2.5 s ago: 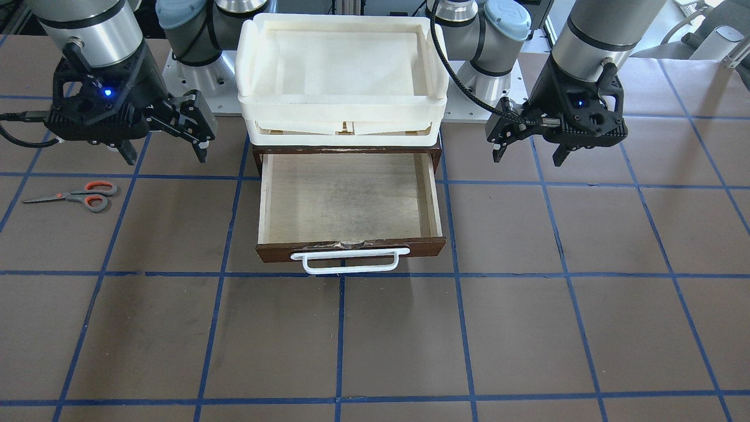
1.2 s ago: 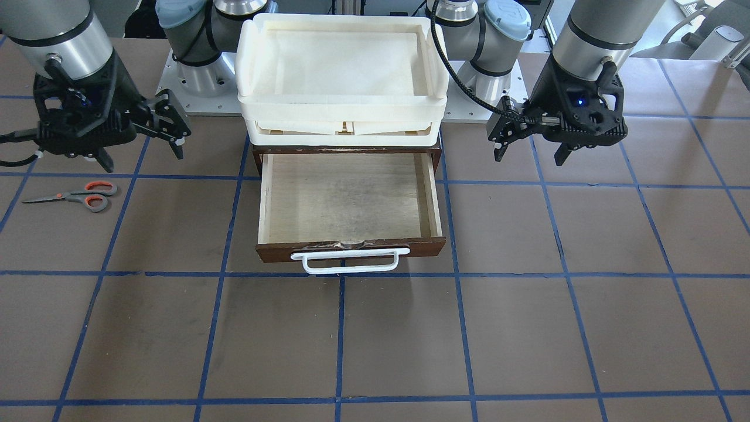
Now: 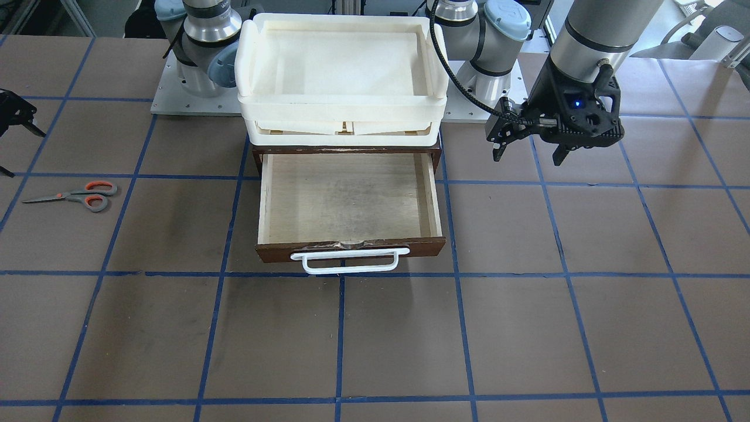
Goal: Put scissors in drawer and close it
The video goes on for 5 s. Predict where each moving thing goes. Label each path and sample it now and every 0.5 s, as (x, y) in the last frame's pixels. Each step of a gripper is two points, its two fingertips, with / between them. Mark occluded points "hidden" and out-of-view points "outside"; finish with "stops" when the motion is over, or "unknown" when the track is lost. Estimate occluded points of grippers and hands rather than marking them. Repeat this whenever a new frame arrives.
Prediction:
orange-handled scissors: (76, 197) (76, 197) (76, 197) (76, 197) (76, 197) (76, 197) (77, 195) (77, 194) (57, 196) (34, 199) (44, 201)
left gripper: (12, 177)/(43, 135) (33, 193)/(55, 154) (44, 200)/(62, 163) (53, 205)/(69, 170) (62, 210)/(75, 178) (66, 210)/(78, 182) (65, 205)/(73, 184) (63, 200)/(69, 187) (43, 201)/(47, 190) (17, 206)/(21, 193) (27, 208)/(30, 194)

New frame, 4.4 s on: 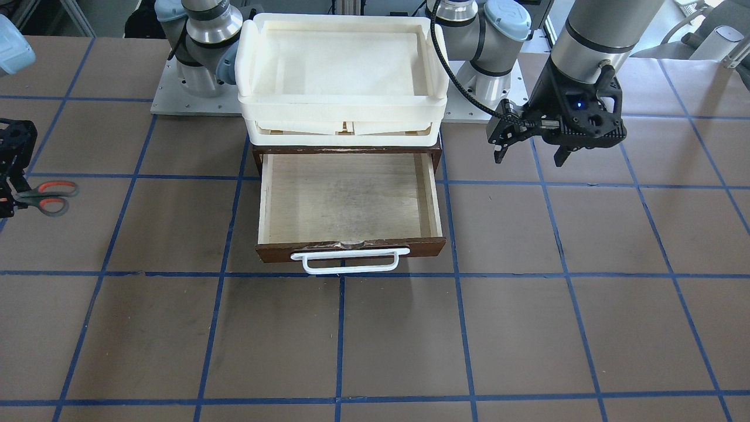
orange-handled scissors: (32, 198) (42, 201) (121, 202) (238, 203) (312, 204) (336, 208) (360, 211) (361, 213) stops
left gripper: (15, 205)/(19, 192) (25, 208)/(28, 194) (106, 210)/(108, 196) (226, 212)/(227, 197) (304, 213)/(305, 200) (331, 216)/(332, 204) (358, 219)/(358, 207) (327, 217)/(332, 197) (293, 214)/(303, 186) (259, 211)/(274, 174) (223, 182)/(258, 155)

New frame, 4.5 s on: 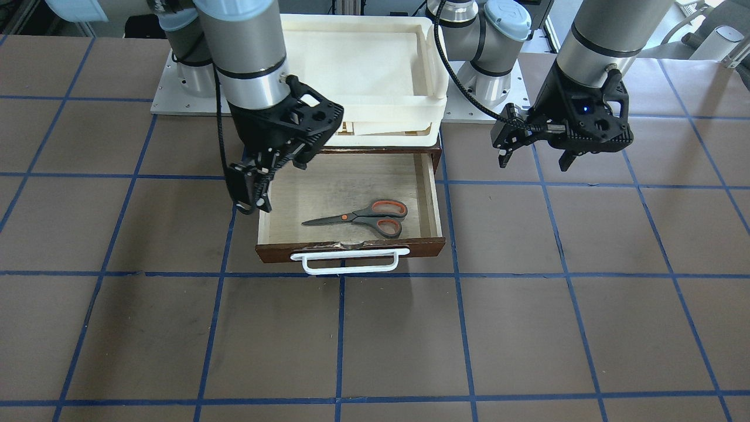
left gripper: (257, 211)/(272, 173) (221, 179)/(257, 154) (185, 148)/(242, 134) (154, 124)/(227, 119) (139, 121)/(212, 118) stops
right gripper: (503, 166)/(562, 171) (499, 176)/(559, 181) (495, 186)/(556, 191) (488, 197)/(549, 202) (473, 213)/(534, 219) (443, 235)/(503, 240) (403, 261)/(461, 265) (368, 283)/(424, 287) (364, 280)/(418, 283) (361, 277)/(413, 279) (361, 270)/(412, 272)

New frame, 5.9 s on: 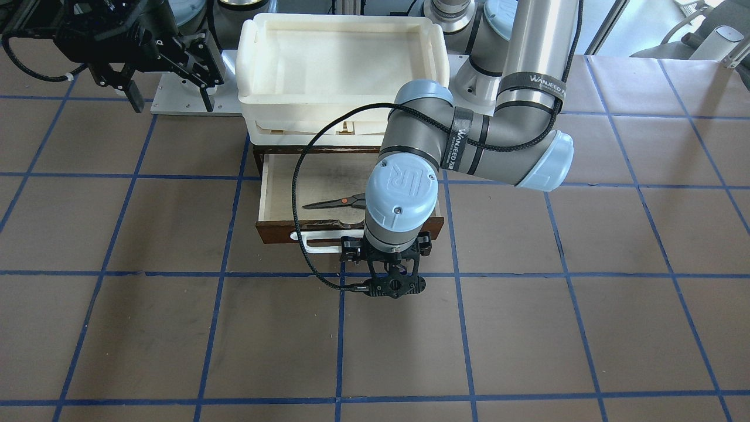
orange-handled scissors: (361, 203) (361, 202) (361, 201) (361, 198) (361, 193) (362, 188) (362, 184) (362, 182) (362, 179) (362, 176) (362, 173)
wooden drawer with white handle: (349, 192) (349, 192) (349, 191) (349, 187) (349, 183) (349, 178) (349, 174) (349, 172) (349, 170) stops
right gripper: (361, 257)/(412, 259) (360, 257)/(412, 258) (360, 256)/(411, 256) (360, 252)/(411, 251) (360, 247)/(411, 244) (360, 241)/(410, 237) (360, 235)/(409, 232) (361, 233)/(410, 229) (362, 230)/(410, 226) (363, 225)/(411, 222) (363, 221)/(411, 218)

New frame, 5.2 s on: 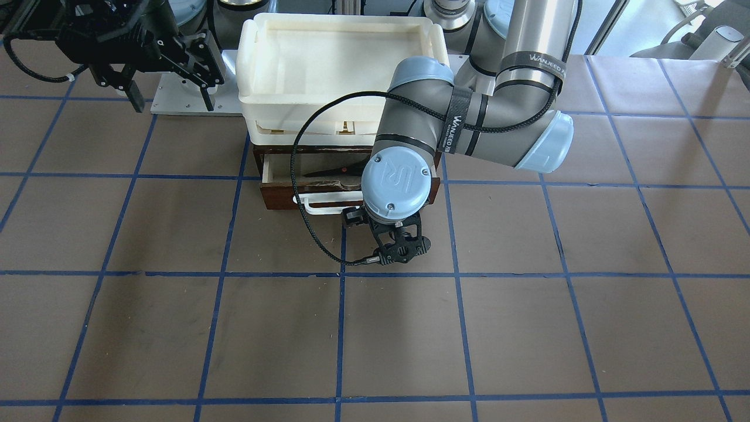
wooden drawer with white handle: (349, 163) (349, 159) (348, 154) (348, 151) (348, 148) stops
right gripper: (363, 219)/(411, 216) (364, 214)/(411, 211) (365, 210)/(410, 206) (366, 206)/(410, 202) (366, 202)/(409, 199) (366, 199)/(408, 195) (366, 200)/(410, 196) (366, 205)/(414, 202) (367, 211)/(418, 207) (411, 220)/(471, 221) (466, 226)/(535, 233)

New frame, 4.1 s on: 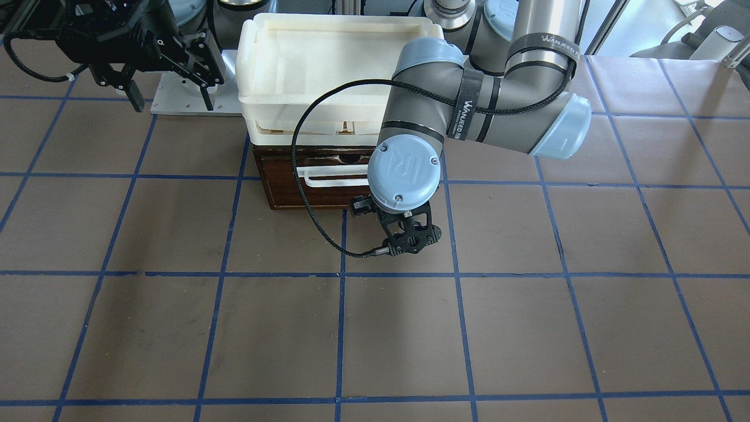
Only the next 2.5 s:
right gripper: (367, 212)/(420, 209) (425, 222)/(488, 225) (474, 219)/(542, 226) (504, 192)/(569, 197) (523, 174)/(586, 177) (525, 168)/(588, 170)

